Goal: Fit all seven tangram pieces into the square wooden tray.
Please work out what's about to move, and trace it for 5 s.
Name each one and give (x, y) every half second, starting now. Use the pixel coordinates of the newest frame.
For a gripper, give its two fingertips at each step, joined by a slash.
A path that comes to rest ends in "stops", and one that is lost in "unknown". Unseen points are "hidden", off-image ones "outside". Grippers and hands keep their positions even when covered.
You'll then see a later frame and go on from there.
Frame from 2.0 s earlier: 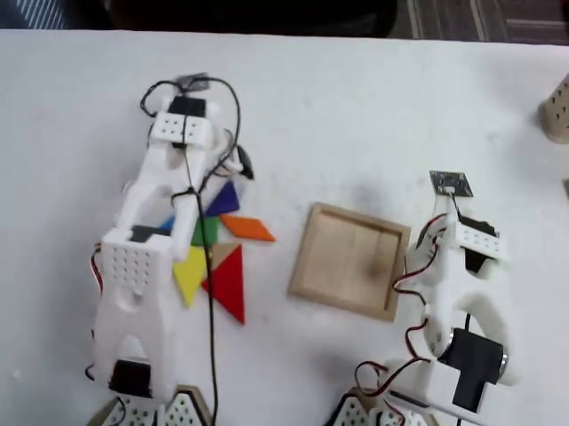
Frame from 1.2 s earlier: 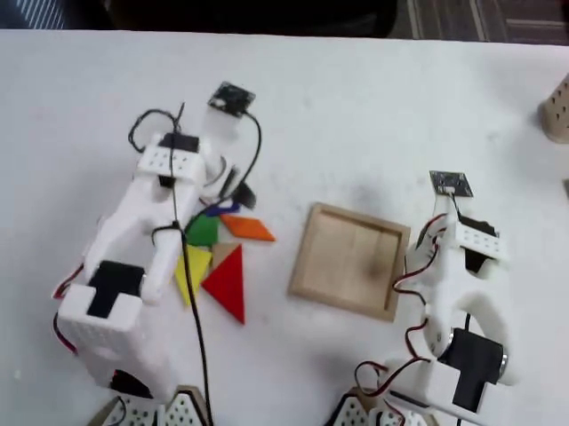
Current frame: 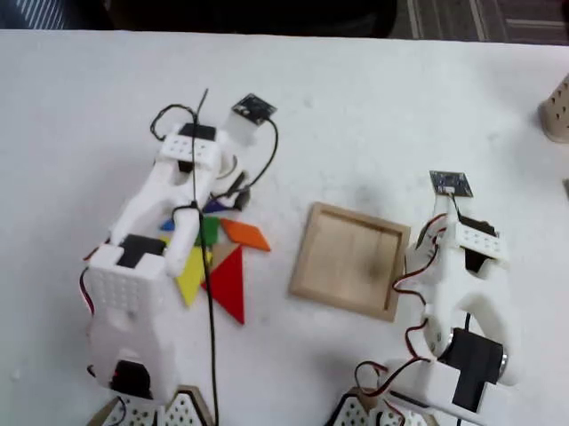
purple triangle: (221, 199) (220, 199) (262, 219) (304, 238) (330, 251) (332, 251) (336, 251) hidden hidden hidden hidden
left gripper: (215, 193)/(239, 209) (216, 192)/(240, 205) (258, 212)/(280, 228) (300, 232)/(321, 251) (325, 244)/(349, 265) (320, 230)/(340, 245) (311, 246)/(322, 255) (324, 286)/(332, 296) (338, 284)/(346, 296) (334, 257)/(343, 267) (320, 276)/(330, 286)

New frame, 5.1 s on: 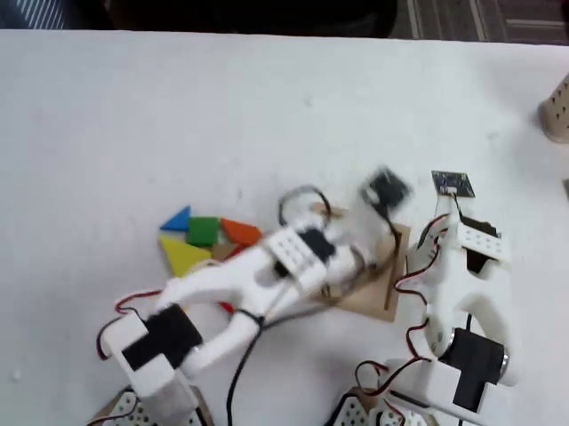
left gripper: (317, 280)/(327, 289) (327, 264)/(337, 274) (333, 250)/(342, 259) (320, 243)/(329, 252) (276, 242)/(286, 249) (157, 244)/(170, 248) (136, 255)/(150, 256) (133, 258)/(147, 258) (133, 258)/(147, 259) (133, 258)/(147, 258) (133, 258)/(151, 256)
right gripper: (410, 265)/(421, 268) (410, 265)/(421, 268) (410, 265)/(421, 268) (410, 265)/(421, 268) (410, 265)/(420, 268) (408, 265)/(419, 268) (392, 262)/(403, 264) (367, 257)/(378, 256) (352, 246)/(362, 245) (378, 245)/(389, 245) (373, 256)/(384, 256)

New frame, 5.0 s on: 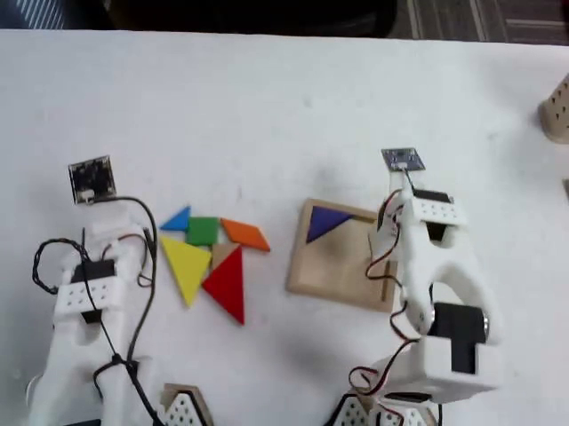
purple triangle: (325, 222) (315, 224) (305, 225) stops
orange parallelogram: (245, 234) (245, 234) (245, 234) (245, 234) (245, 234) (245, 234) (245, 234) (246, 230) (248, 223) hidden (233, 191)
left gripper: (133, 258)/(151, 256) (133, 258)/(153, 256) (133, 258)/(155, 256) (148, 255)/(175, 254) (194, 253)/(221, 264) (214, 252)/(236, 269) (223, 249)/(246, 269) (221, 236)/(243, 255) (218, 219)/(236, 236) (213, 206)/(235, 218) (215, 188)/(254, 194)
right gripper: (373, 256)/(384, 256) (363, 250)/(374, 250) (353, 245)/(364, 244) (360, 261)/(370, 261) (361, 266)/(371, 266) stops

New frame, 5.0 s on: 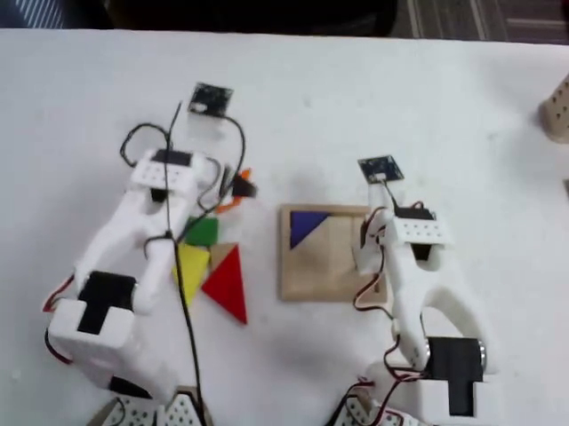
orange parallelogram: (233, 191) (233, 191) (217, 192) (220, 193) (253, 205) (323, 267) (328, 268) (330, 269) (330, 269) (330, 269) hidden
left gripper: (215, 188)/(254, 194) (219, 188)/(259, 197) (211, 184)/(235, 189) (216, 184)/(238, 191) (251, 196)/(273, 205) (321, 256)/(342, 271) (315, 254)/(350, 270) (272, 244)/(306, 247) (261, 274)/(272, 280) (277, 308)/(286, 317) (288, 326)/(297, 335)
right gripper: (357, 269)/(368, 269) (357, 269)/(368, 269) (357, 269)/(368, 269) (358, 269)/(369, 269) (363, 268)/(374, 268) (376, 269)/(387, 269) stops

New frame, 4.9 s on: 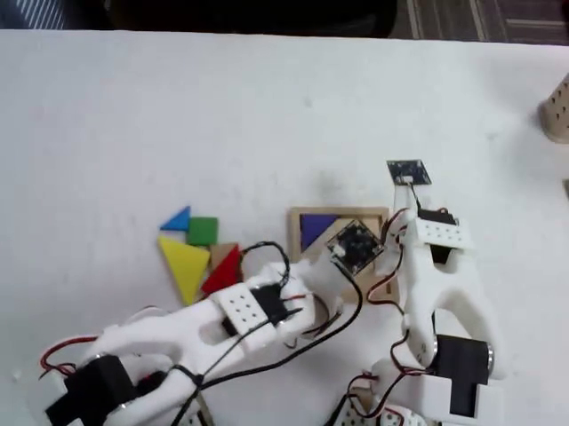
orange parallelogram: hidden hidden hidden (333, 267) (339, 260) (345, 248) (348, 242) hidden hidden hidden hidden
left gripper: (287, 327)/(296, 335) (293, 324)/(301, 334) (298, 313)/(307, 324) (293, 306)/(302, 316) (294, 297)/(303, 307) (295, 279)/(305, 288) (304, 271)/(314, 279) (312, 277)/(322, 286) (315, 286)/(324, 295) (318, 295)/(327, 304) (329, 298)/(338, 307)
right gripper: (376, 270)/(387, 270) (376, 270)/(387, 270) (378, 270)/(389, 270) (378, 270)/(389, 270) (378, 270)/(389, 270) (378, 270)/(389, 270) (378, 270)/(389, 270) (378, 270)/(389, 270) (378, 270)/(389, 270) (379, 270)/(389, 270) (391, 267)/(402, 268)

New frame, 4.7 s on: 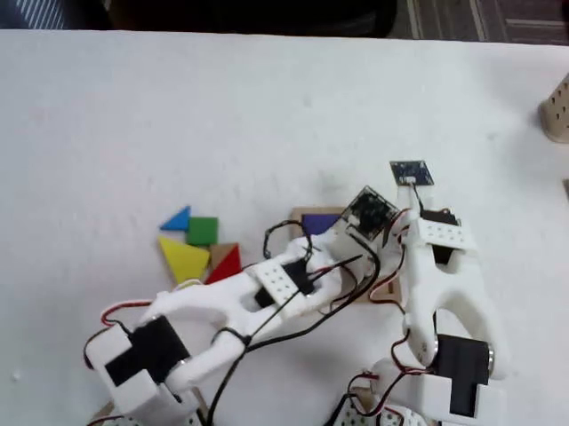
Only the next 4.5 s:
purple triangle: (317, 228) (324, 231) (331, 233) (336, 236) (333, 238) (326, 241) (326, 241) hidden hidden hidden
orange parallelogram: hidden hidden hidden hidden hidden (342, 299) (342, 288) (344, 279) (345, 275) (347, 276)
square wooden tray: (345, 255) (354, 256) (363, 257) (369, 259) (363, 264) (352, 274) stops
left gripper: (319, 298)/(328, 308) (335, 297)/(344, 307) (352, 296)/(360, 306) (362, 298)/(371, 308) (350, 311)/(359, 320) (309, 331)/(318, 342) (298, 316)/(307, 326) (295, 305)/(304, 315) (295, 302)/(304, 311) (297, 299)/(306, 308)
right gripper: (379, 270)/(389, 270) (400, 265)/(410, 267) (421, 260)/(431, 263) (437, 256)/(447, 261) (437, 256)/(447, 261) (436, 256)/(445, 260) stops

